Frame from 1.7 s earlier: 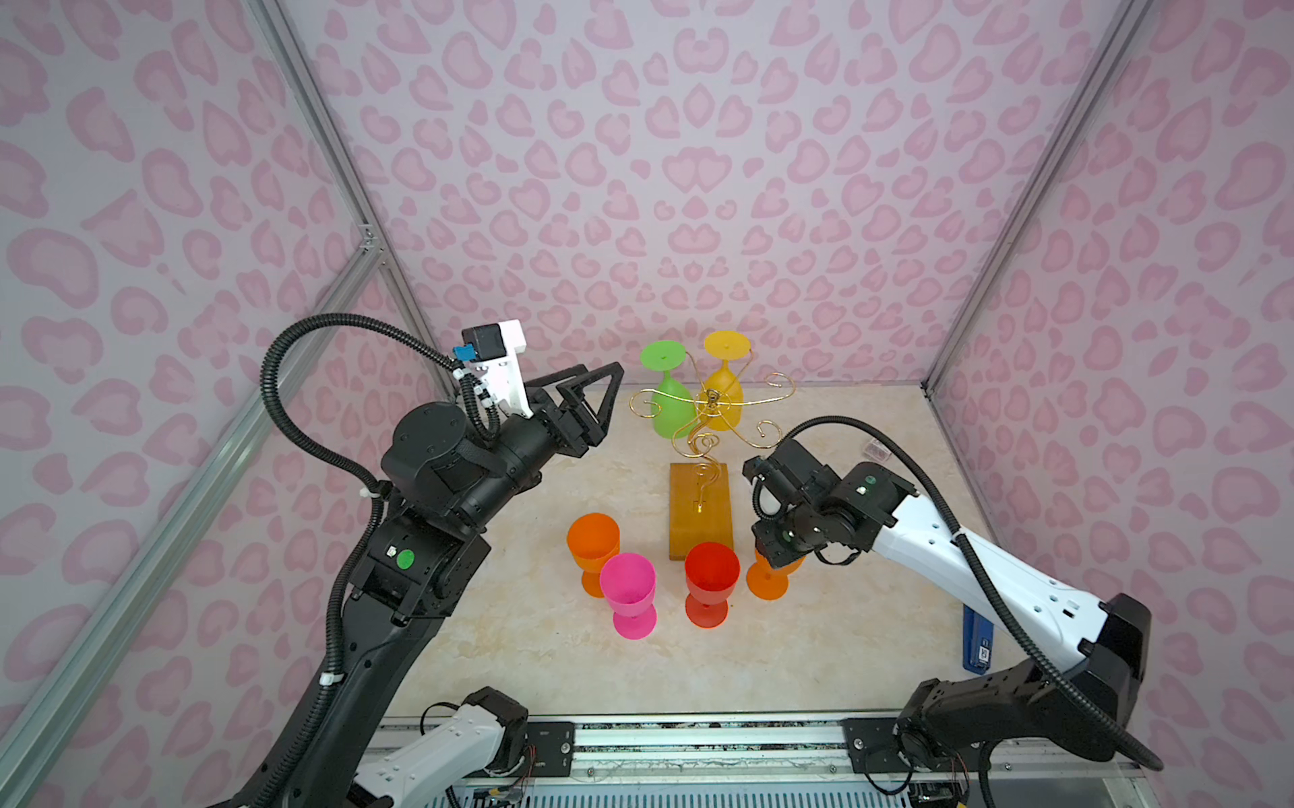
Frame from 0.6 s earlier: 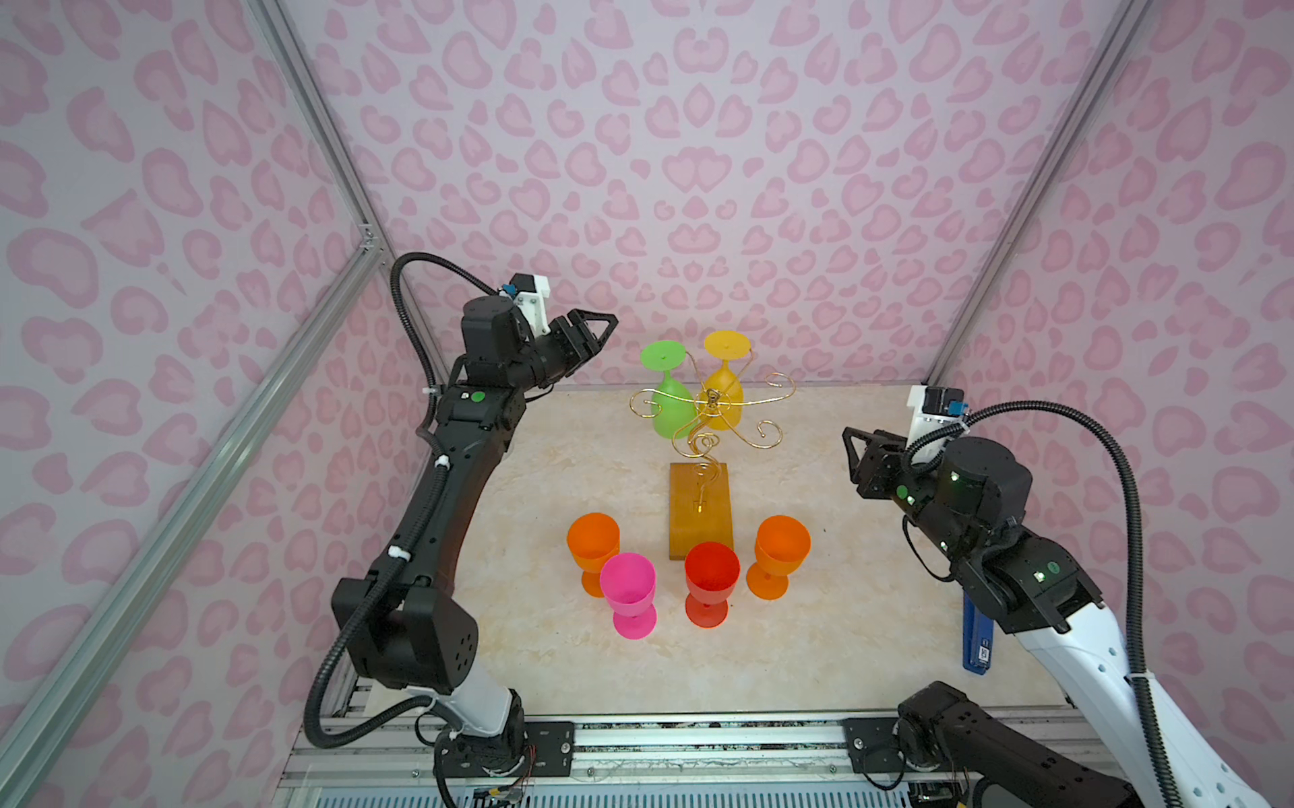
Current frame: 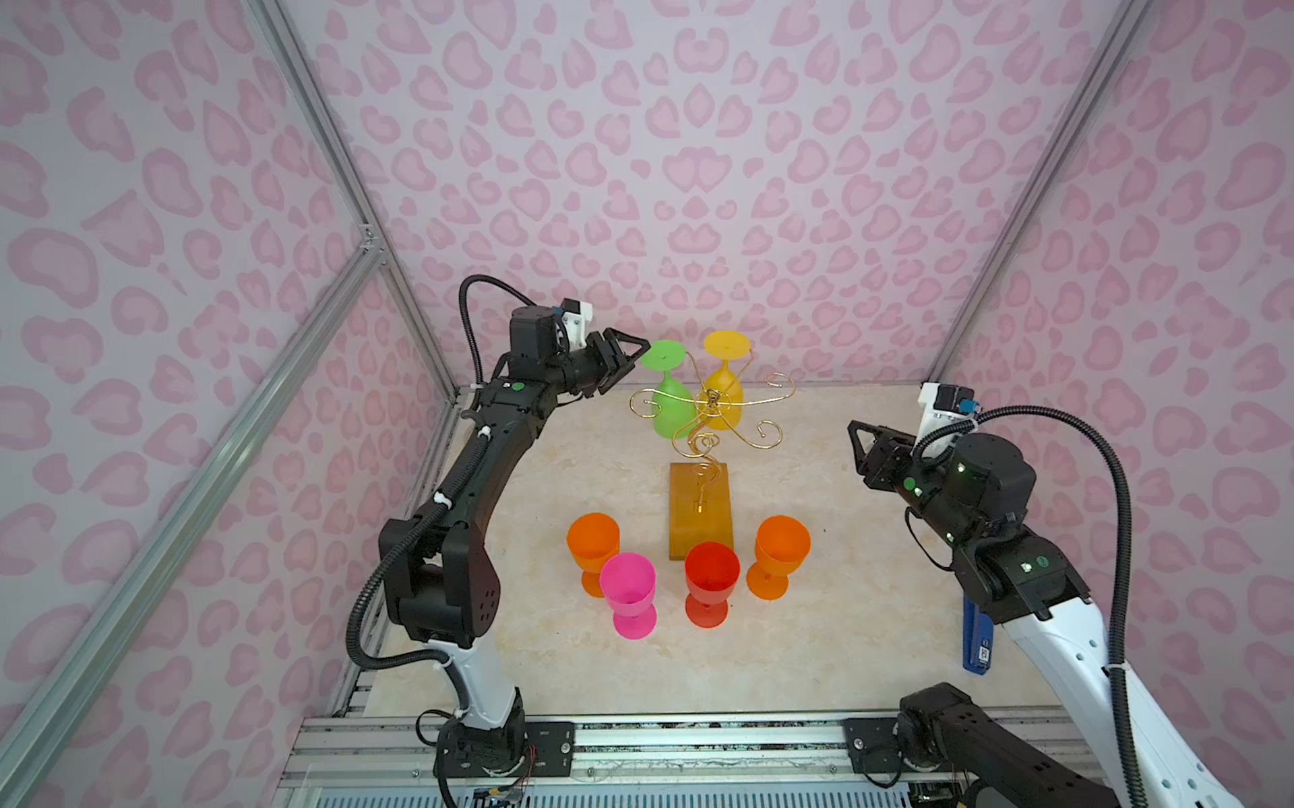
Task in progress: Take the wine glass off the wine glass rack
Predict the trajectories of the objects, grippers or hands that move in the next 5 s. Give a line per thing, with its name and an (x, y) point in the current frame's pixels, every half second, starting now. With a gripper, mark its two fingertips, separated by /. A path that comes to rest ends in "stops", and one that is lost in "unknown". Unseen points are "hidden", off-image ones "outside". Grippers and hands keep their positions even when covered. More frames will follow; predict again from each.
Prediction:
green wine glass: (669, 394) (669, 394) (669, 394) (668, 393) (662, 385) (661, 378) (666, 370) (675, 365) (681, 371) (679, 381) (655, 378)
robot's left gripper: (634, 362)/(648, 344) (646, 365)/(657, 351) (648, 362)/(656, 351) (650, 358)/(654, 352) (652, 350)/(653, 349) (648, 348)/(648, 347) (651, 338)/(652, 336) (661, 335)/(661, 334) (669, 340)/(670, 339) (666, 350)/(667, 349) (635, 349)/(635, 348)

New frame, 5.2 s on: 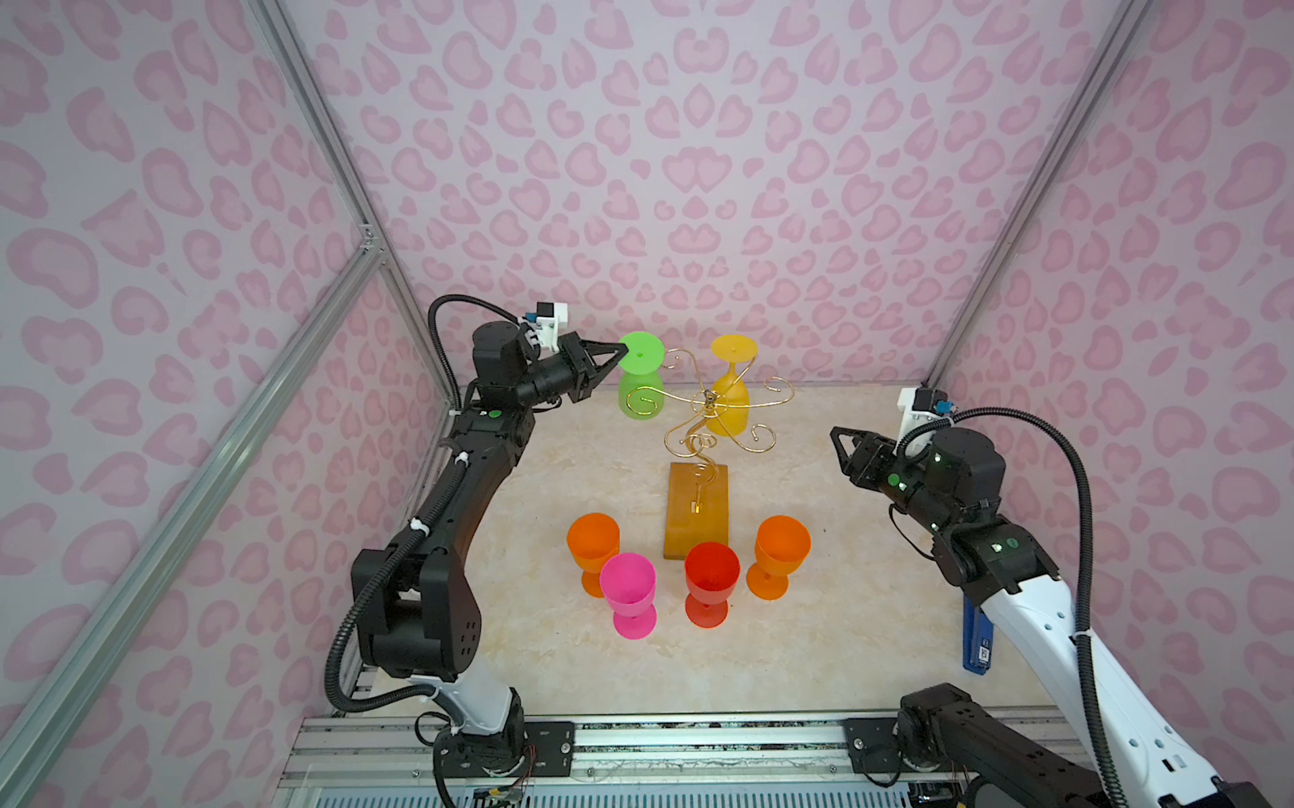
green wine glass: (641, 374) (621, 345) (615, 305) (700, 327) (732, 333) (764, 339) (771, 345) (775, 349) (780, 345) (839, 323) (892, 356)
robot's left gripper: (625, 349)/(626, 348) (601, 326)/(602, 325) (590, 299)/(590, 299) (660, 315)/(660, 314) (691, 315)/(689, 314) (701, 317)/(699, 316) (700, 312)/(697, 310) (703, 310)/(693, 304) (708, 314)/(683, 302) (718, 324)/(690, 310) (711, 325)/(688, 310)
robot's right gripper: (834, 430)/(853, 437) (833, 429)/(852, 435) (817, 401)/(833, 405) (800, 364)/(806, 364) (802, 360)/(798, 357) (804, 364)/(798, 359) (807, 368)/(804, 366) (809, 369)/(809, 369) (814, 364)/(813, 364) (860, 339)/(860, 339) (896, 359)/(896, 359)

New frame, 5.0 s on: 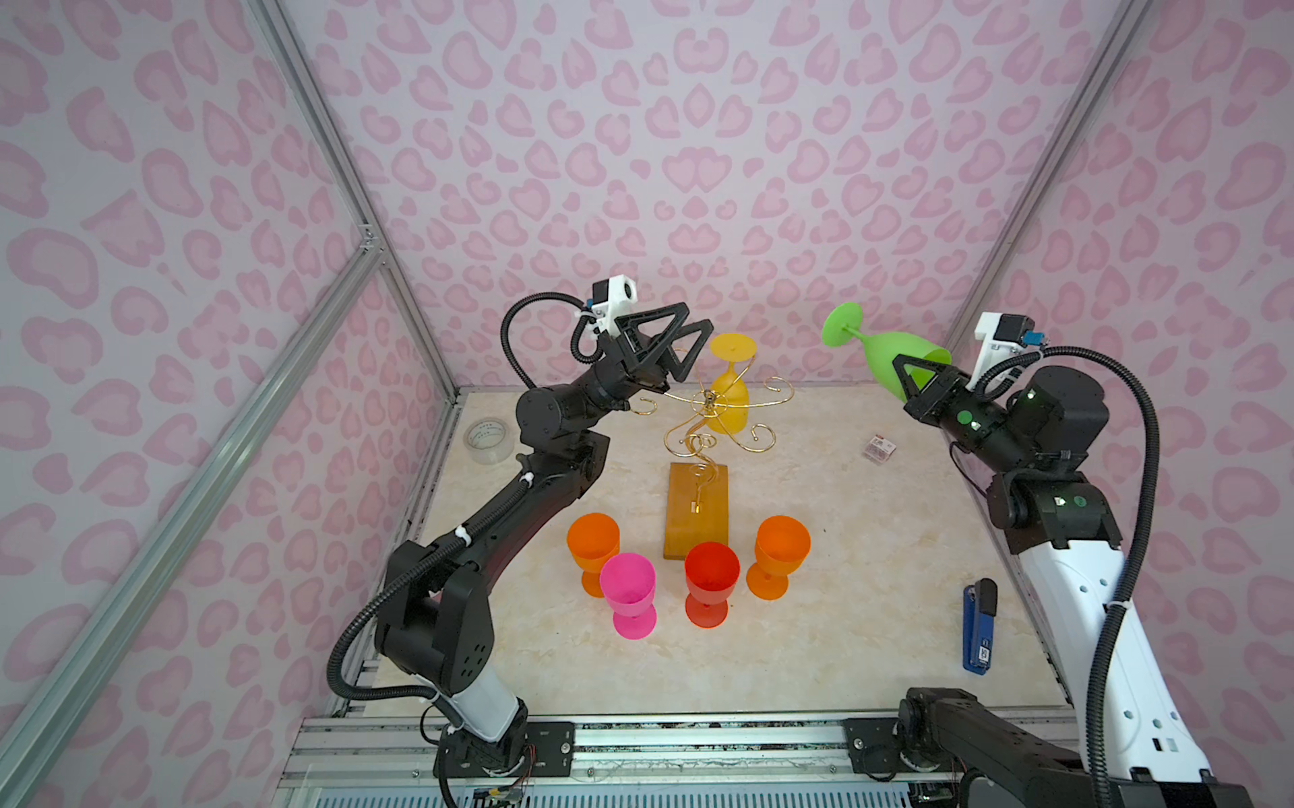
green wine glass: (892, 356) (863, 418) (821, 469) (811, 493) stops
robot's left gripper: (711, 325)/(687, 310) (673, 321)/(667, 309) (645, 329)/(655, 320) (641, 331)/(653, 323) (640, 331)/(652, 323) (638, 333)/(651, 324) (637, 337)/(650, 328) (636, 344)/(650, 335) (635, 364)/(653, 355) stops
robot's right gripper: (895, 359)/(896, 359) (869, 417)/(870, 417) (820, 463)/(821, 463) (804, 489)/(804, 488) (795, 495)/(795, 495) (786, 492)/(796, 489) (800, 475)/(812, 472) (855, 423)/(866, 426) (811, 339)/(817, 345) (756, 337)/(765, 342) (751, 342)/(762, 347)

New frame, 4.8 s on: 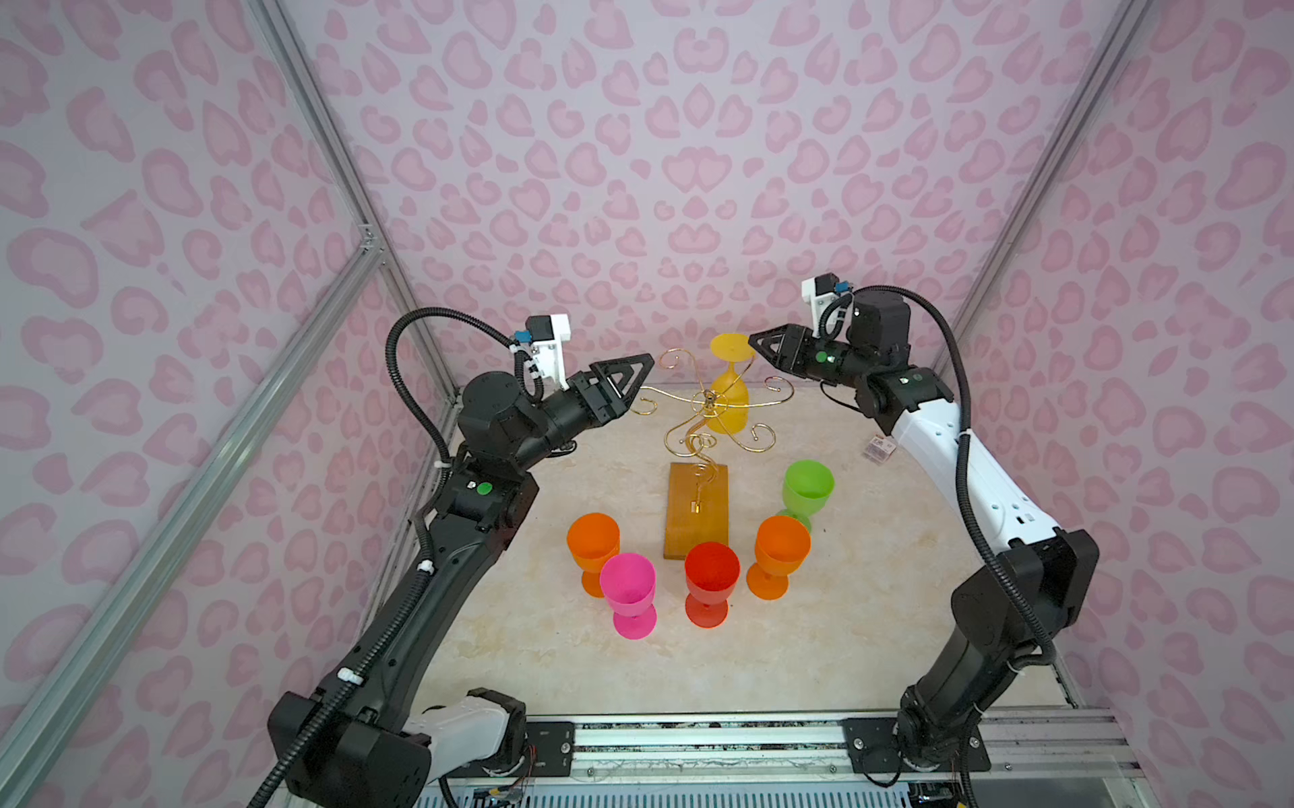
yellow wine glass: (728, 388) (728, 388) (725, 387) (720, 387) (718, 390) (723, 387) (725, 386) (727, 378) (731, 366) stops
robot's right gripper: (751, 339)/(761, 343) (746, 341)/(757, 345) (741, 342)/(751, 347) (736, 341)/(746, 346) (739, 335)/(749, 340) (733, 340)/(744, 344) (732, 341)/(743, 345) (728, 343)/(736, 346) (730, 345)/(730, 346) (733, 340)/(733, 341) (744, 333)/(744, 333)

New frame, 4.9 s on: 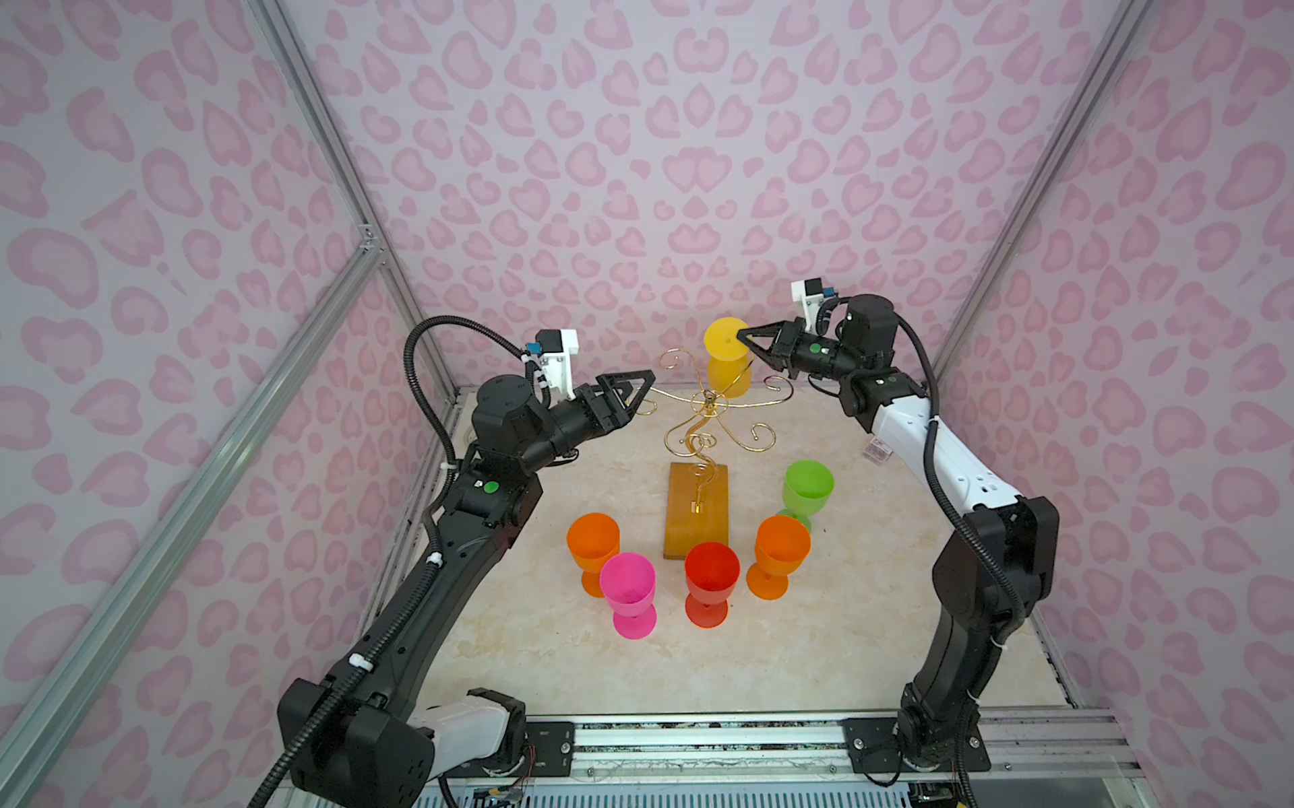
yellow wine glass: (730, 358) (726, 360) (722, 362) (718, 364) (716, 362) (722, 368) (732, 370) (733, 372) (727, 363) (721, 347) (745, 327)
robot's right gripper: (739, 334)/(739, 334) (753, 333)/(753, 333) (750, 344)/(750, 345) (730, 344)/(730, 344) (725, 341)/(725, 342) (733, 347)/(734, 348) (743, 350)/(743, 350) (747, 351)/(747, 351) (735, 344)/(736, 344) (725, 325)/(725, 325) (754, 300)/(755, 301)

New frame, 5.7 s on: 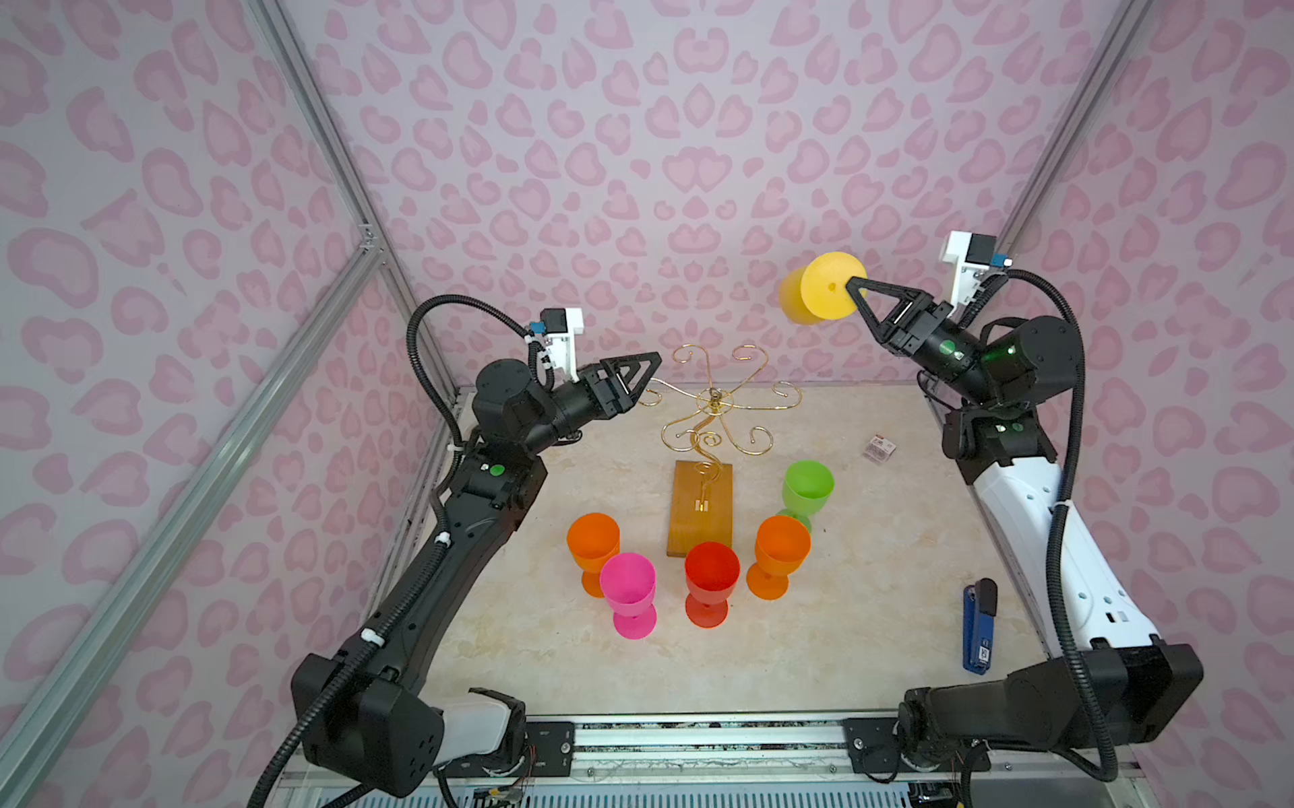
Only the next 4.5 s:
yellow wine glass: (821, 289) (778, 298) (736, 307) (726, 309) (721, 316) (715, 324) (710, 330) (706, 337) (702, 341) (666, 326)
robot's left gripper: (639, 362)/(659, 357) (670, 341)/(679, 342) (692, 346)/(693, 352) (693, 346)/(693, 355) (685, 345)/(685, 354) (681, 350)/(681, 355) (681, 356)/(682, 361) (684, 362)/(684, 364) (679, 368)/(679, 370) (640, 359)/(641, 361)
robot's right gripper: (849, 283)/(849, 283) (819, 294)/(819, 294) (794, 298)/(794, 298) (796, 299)/(795, 299) (791, 305)/(790, 305) (800, 301)/(799, 301) (798, 298)/(797, 299) (799, 297)/(793, 299) (825, 282)/(802, 290) (850, 291)/(838, 298)

